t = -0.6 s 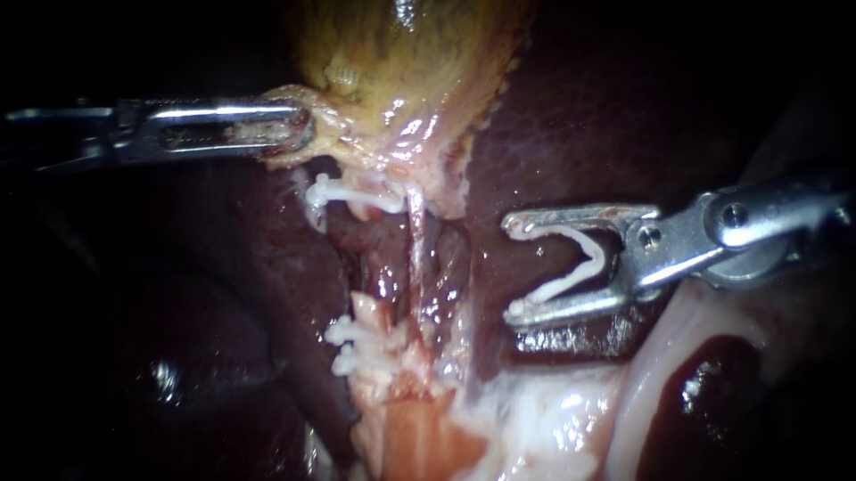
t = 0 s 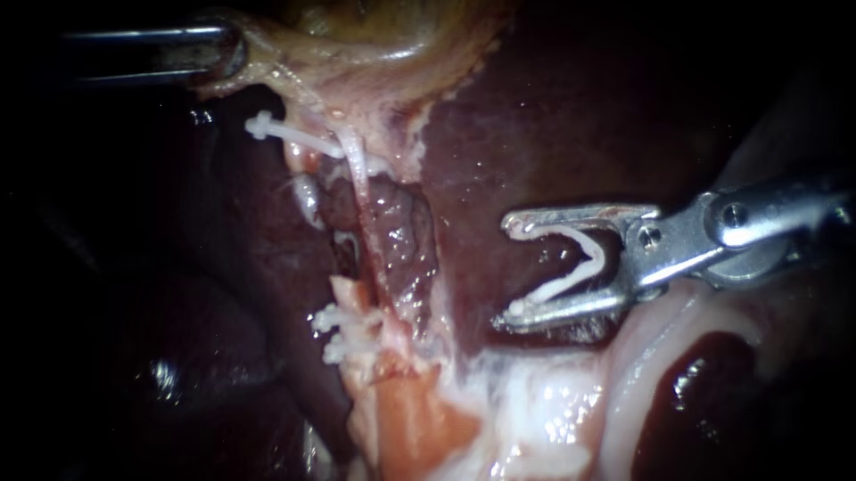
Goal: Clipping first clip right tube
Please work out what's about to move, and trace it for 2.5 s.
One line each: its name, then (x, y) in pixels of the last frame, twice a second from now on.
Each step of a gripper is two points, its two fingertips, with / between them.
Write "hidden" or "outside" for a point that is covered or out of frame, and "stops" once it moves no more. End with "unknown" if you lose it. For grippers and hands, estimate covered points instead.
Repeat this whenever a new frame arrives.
white polymer clip: (559, 265) (492, 288) (425, 311) (379, 340) (365, 377) (364, 363)
thin pink artery: (369, 234) (370, 234) (370, 235) (367, 241) (357, 254) (362, 257)
left gripper: (245, 53)/(239, 41) (245, 58)/(239, 46) (245, 62)/(239, 50) (246, 66)/(240, 54) (247, 69)/(242, 57) (249, 72)/(243, 60)
right gripper: (504, 223)/(506, 319) (443, 249)/(440, 339) (381, 275)/(374, 358) (333, 305)/(327, 387) (308, 343)/(310, 429) (310, 366)/(312, 389)

